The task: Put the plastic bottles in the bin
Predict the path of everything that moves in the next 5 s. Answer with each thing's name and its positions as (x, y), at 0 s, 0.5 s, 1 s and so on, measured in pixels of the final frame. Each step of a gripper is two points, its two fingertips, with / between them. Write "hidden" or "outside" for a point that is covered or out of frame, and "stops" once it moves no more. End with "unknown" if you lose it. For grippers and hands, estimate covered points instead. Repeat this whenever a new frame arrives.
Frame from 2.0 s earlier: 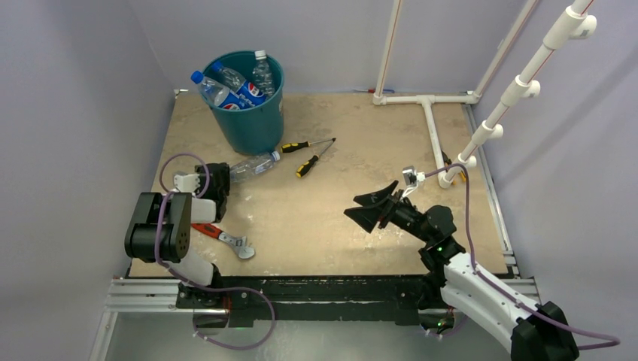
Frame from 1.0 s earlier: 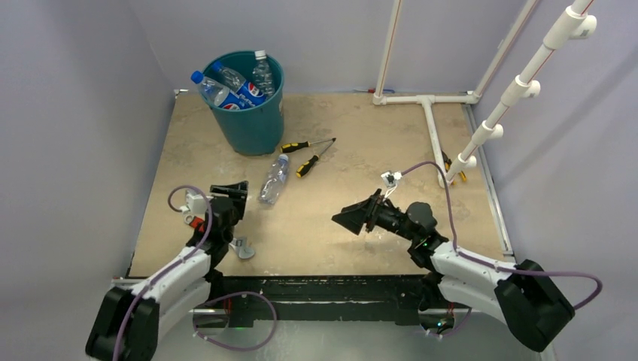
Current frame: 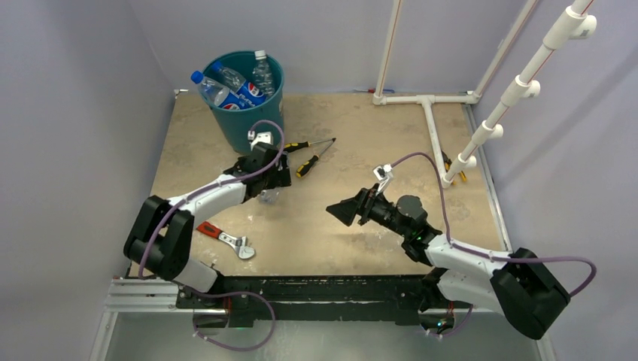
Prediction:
clear plastic bottle with white cap: (274, 179) (274, 179) (270, 183) (285, 169) (291, 175) (290, 177) (288, 178) (288, 175) (282, 144) (269, 75) (270, 73)
robot's left gripper: (257, 181)/(285, 178) (260, 186)/(286, 188) (262, 192)/(279, 193) (281, 179)/(294, 184) (289, 184)/(299, 194) (288, 182)/(298, 193) (288, 184)/(298, 194) (288, 185)/(298, 194) (255, 181)/(279, 184) (195, 190)/(217, 178) (194, 191)/(217, 177)
robot's right gripper: (327, 207)/(340, 201) (333, 209)/(345, 202) (337, 209)/(350, 202) (331, 198)/(340, 184) (301, 156)/(317, 151) (294, 148)/(309, 142) (282, 143)/(296, 137) (281, 148)/(287, 145) (289, 129)/(296, 125) (273, 43)/(283, 38) (275, 48)/(284, 46)

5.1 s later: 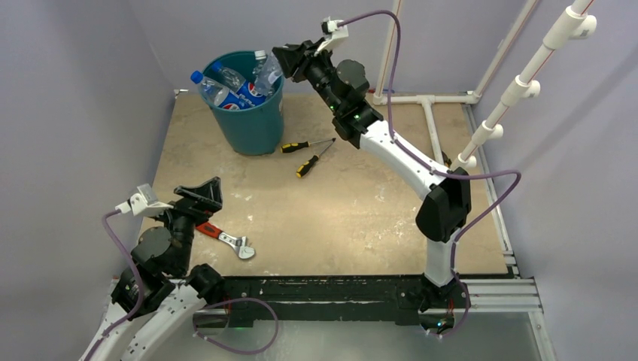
clear plastic bottle with white cap: (270, 73) (260, 54) (263, 66) (263, 79) (260, 88) (256, 95) stops
robot's left gripper: (194, 190)/(217, 177) (197, 184)/(223, 171) (195, 189)/(216, 177) (198, 189)/(220, 176) (199, 190)/(221, 176) (199, 190)/(221, 177) (197, 190)/(219, 176) (170, 185)/(194, 167) (157, 184)/(181, 163) (160, 184)/(184, 164) (192, 172)/(224, 157)
robot's right gripper: (275, 48)/(284, 45) (271, 20)/(280, 18) (268, 40)/(278, 37) (262, 65)/(271, 61) (248, 77)/(275, 67) (257, 71)/(286, 60) (266, 98)/(275, 92) (241, 98)/(247, 93) (230, 101)/(236, 98) (229, 94)/(241, 87) (291, 108)/(308, 87)

